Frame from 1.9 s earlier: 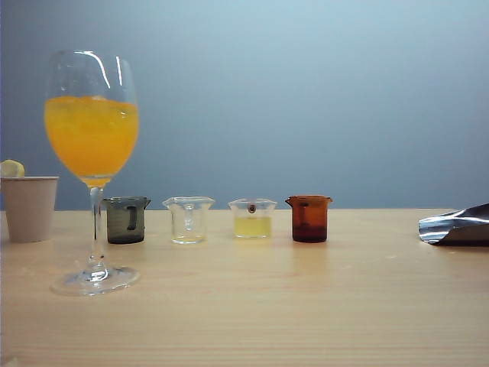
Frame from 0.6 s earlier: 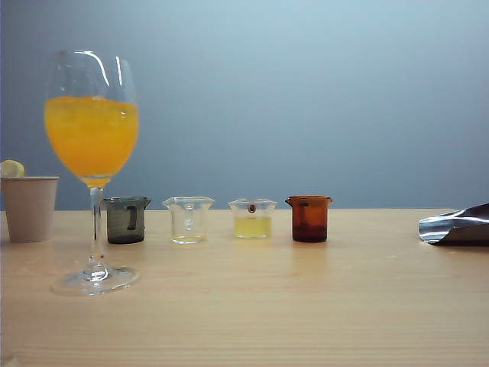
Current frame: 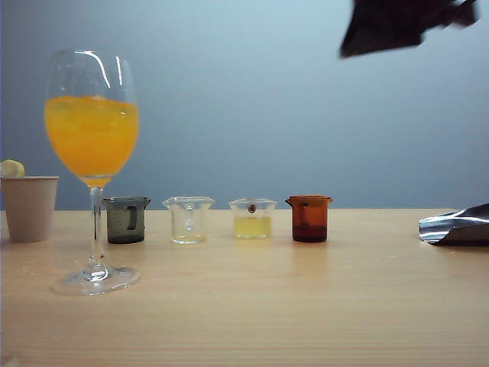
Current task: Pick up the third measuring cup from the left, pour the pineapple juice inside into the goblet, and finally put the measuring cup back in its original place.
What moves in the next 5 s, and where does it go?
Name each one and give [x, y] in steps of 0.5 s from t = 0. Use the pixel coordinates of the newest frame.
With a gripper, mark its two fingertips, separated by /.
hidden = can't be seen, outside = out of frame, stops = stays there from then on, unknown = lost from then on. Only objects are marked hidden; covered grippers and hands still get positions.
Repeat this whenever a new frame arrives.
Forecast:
clear measuring cup with wooden handle: [252, 219] [252, 219] [252, 219] [250, 218] [245, 217] [246, 217] [247, 216] [247, 216] [247, 215] [246, 190] [237, 140]
amber measuring cup: [309, 219] [309, 219] [309, 219] [311, 217] [316, 216] [320, 215] stops
robot's left gripper: outside outside outside outside outside [25, 4]/[25, 4] [23, 7]/[23, 7] [13, 22]/[13, 22] [13, 22]/[13, 22] [17, 16]/[17, 16] [24, 4]/[24, 4]
robot's right gripper: [335, 56]/[337, 56] [252, 187]/[260, 188] [207, 220]/[260, 224] [220, 223]/[271, 225] [216, 228]/[266, 229] [230, 224]/[278, 226] [227, 224]/[275, 226] [225, 223]/[271, 224] [224, 224]/[271, 225] [227, 220]/[258, 222] [214, 154]/[244, 157]

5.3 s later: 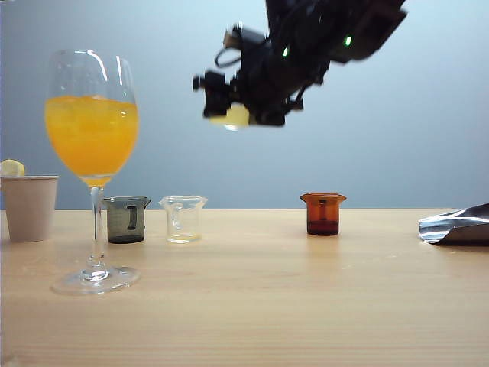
clear measuring cup with wooden handle: [231, 106] [206, 68] [159, 49] [156, 29] [159, 25] [161, 19] [159, 16] [152, 18] [143, 19] [138, 18] [132, 13]
robot's left gripper: [25, 3]/[25, 3] [25, 2]/[25, 2] [19, 11]/[19, 11] [20, 8]/[20, 8] outside outside outside outside outside stops
robot's right gripper: [206, 113]/[237, 119] [179, 73]/[211, 85] [133, 62]/[167, 69] [128, 36]/[162, 49] [131, 30]/[165, 44] [134, 28]/[167, 36] [137, 33]/[167, 31] [123, 35]/[151, 24] [129, 39]/[152, 23] [130, 38]/[150, 16] [122, 32]/[141, 7]

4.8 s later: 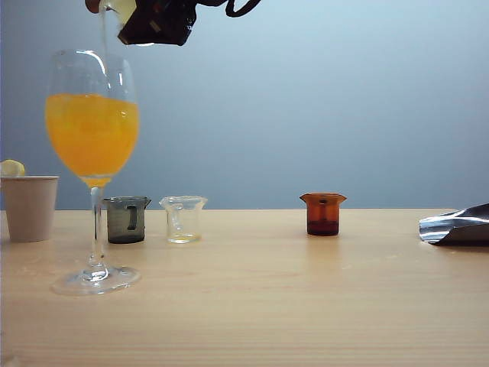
clear measuring cup with wooden handle: [133, 14] [131, 12] [130, 8] [128, 4] [127, 3] [126, 2] [125, 2] [120, 1] [124, 0] [128, 1] [202, 48]
robot's left gripper: outside outside outside outside outside outside outside outside [21, 1]/[21, 1] outside outside
robot's right gripper: [125, 33]/[146, 10] [123, 34]/[139, 5] [123, 27]/outside [124, 25]/outside [122, 25]/outside [123, 26]/outside [127, 27]/outside [123, 20]/outside [123, 14]/outside [111, 2]/outside [184, 23]/[216, 34]

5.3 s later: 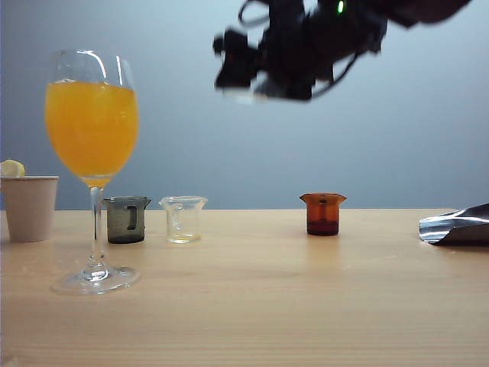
clear measuring cup with wooden handle: [246, 76] [252, 159] [253, 198] [259, 218] [250, 219] [245, 220] stops
robot's right gripper: [221, 79]/[253, 87] [226, 177]/[258, 180] [225, 207]/[257, 208] [233, 227]/[265, 225] [234, 227]/[265, 226] [219, 230]/[264, 229] [232, 228]/[279, 228] [278, 200]/[280, 200] [322, 112]/[323, 112] [392, 53]/[393, 54] [487, 49]/outside

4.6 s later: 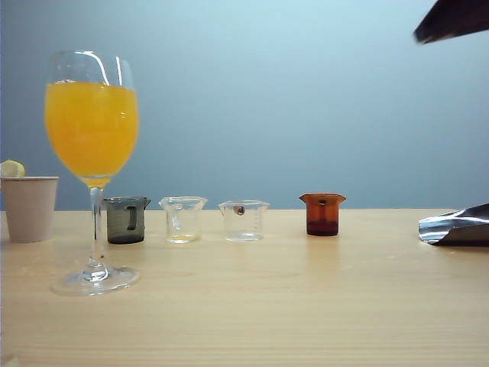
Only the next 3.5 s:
robot's right gripper: [422, 30]/[424, 31] outside outside outside outside outside outside outside

